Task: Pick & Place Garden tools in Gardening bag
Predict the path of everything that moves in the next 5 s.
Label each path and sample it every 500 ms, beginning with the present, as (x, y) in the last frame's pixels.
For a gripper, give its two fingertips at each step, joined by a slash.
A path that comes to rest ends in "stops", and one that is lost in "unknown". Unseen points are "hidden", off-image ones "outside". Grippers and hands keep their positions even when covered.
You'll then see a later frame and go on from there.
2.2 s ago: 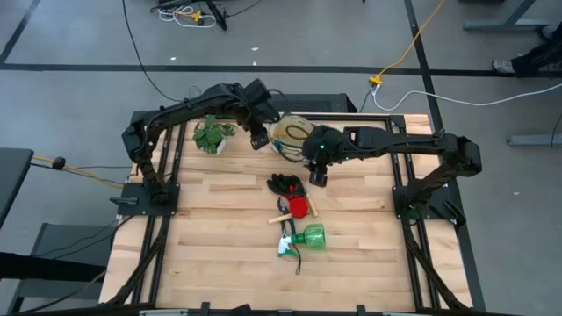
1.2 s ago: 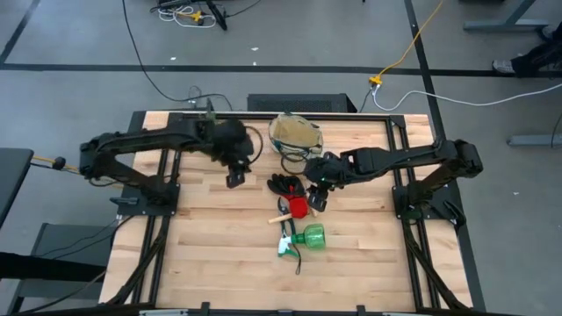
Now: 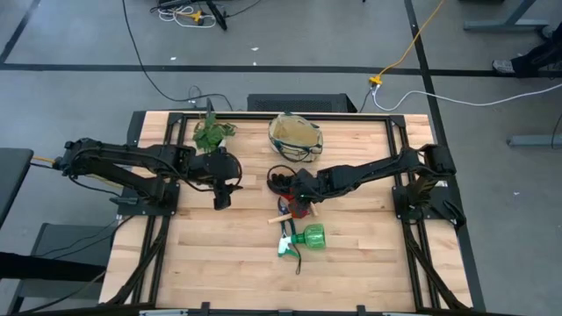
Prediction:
red and black gardening gloves: (290, 194) (290, 194) (290, 194) (289, 193) (287, 192) (286, 191) (284, 190) (281, 182) (282, 161) (286, 140) (290, 126)
robot's right gripper: (297, 199)/(304, 193) (295, 199)/(302, 193) (293, 198)/(303, 191) (290, 200)/(300, 193) (292, 200)/(296, 197) (289, 197)/(290, 196) (289, 192)/(289, 191) (288, 182)/(288, 182) (292, 161)/(293, 161) (299, 139)/(299, 139) (303, 127)/(303, 127)

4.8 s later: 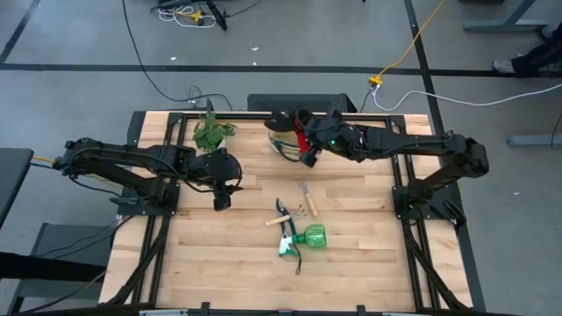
robot's right gripper: (302, 130)/(303, 130) (302, 121)/(303, 121) (302, 116)/(302, 116) (301, 117)/(301, 117) (303, 124)/(304, 123) (299, 128)/(300, 127) (298, 131)/(300, 126) (298, 132)/(302, 124) (297, 130)/(302, 122) (296, 132)/(300, 124) (295, 133)/(303, 119)

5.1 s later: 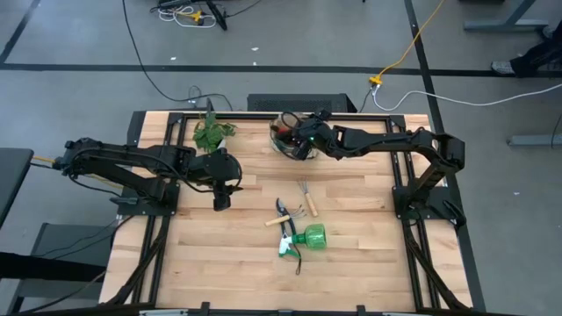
robot's right gripper: (295, 133)/(303, 119) (296, 134)/(303, 122) (298, 160)/(304, 149) (301, 190)/(304, 177) (300, 214)/(302, 200) (300, 223)/(301, 210) (303, 220)/(308, 208) (306, 206)/(314, 197) (306, 200)/(315, 192) stops

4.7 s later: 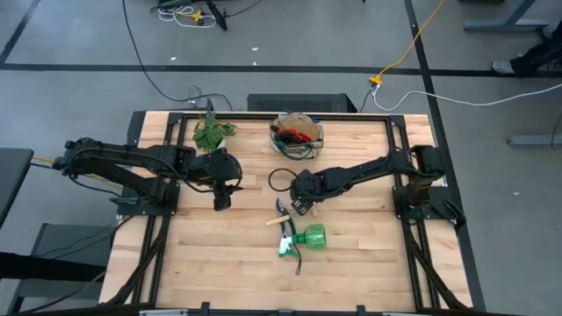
wooden-handled hand fork: (308, 199) (309, 199) (311, 199) (312, 199) (306, 189) (302, 172) (301, 155) (301, 143) (303, 137) stops
robot's right gripper: (304, 199)/(313, 191) (303, 198)/(311, 191) (305, 198)/(309, 194) (306, 197)/(307, 196) (296, 190)/(298, 188) (288, 171)/(289, 169) (289, 154)/(290, 152) (293, 138)/(294, 136) (296, 124)/(297, 122) (295, 116)/(296, 113) (293, 116)/(294, 113)

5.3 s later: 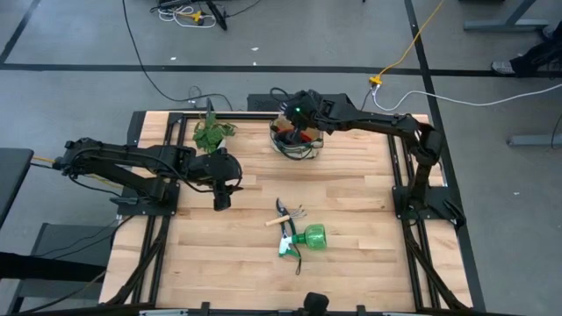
robot's left gripper: (242, 178)/(243, 188) (242, 178)/(243, 188) (242, 178)/(243, 188) (242, 178)/(243, 188) (242, 178)/(243, 188) (243, 178)/(244, 188) (258, 188)/(258, 198) (270, 204)/(270, 213) (276, 211)/(277, 220) (275, 215)/(276, 224) (273, 218)/(274, 226)
robot's right gripper: (294, 117)/(295, 115) (298, 124)/(299, 122) (297, 126)/(298, 124) (295, 130)/(297, 125) (294, 125)/(297, 121) (292, 127)/(295, 122) (292, 131)/(295, 125) stops

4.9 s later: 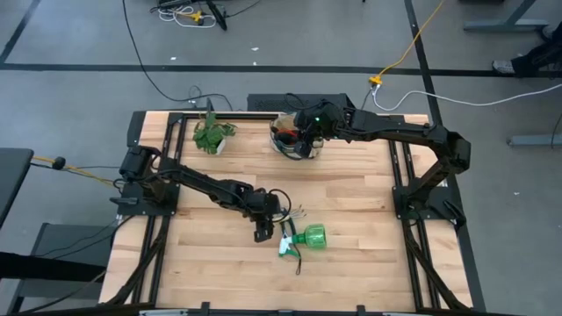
wooden-handled claw cultivator: (285, 217) (286, 216) (286, 216) (287, 218) (284, 211) (279, 201) (275, 186) (266, 170) (258, 158) (253, 154) (247, 150)
robot's left gripper: (273, 218)/(274, 226) (272, 217)/(273, 226) (272, 218)/(273, 227) (272, 221)/(273, 225) (272, 220)/(273, 224) (271, 210)/(272, 214) (262, 190)/(263, 194) (252, 174)/(254, 177) (245, 159)/(247, 163) (234, 149)/(236, 153) (232, 154)/(233, 158)

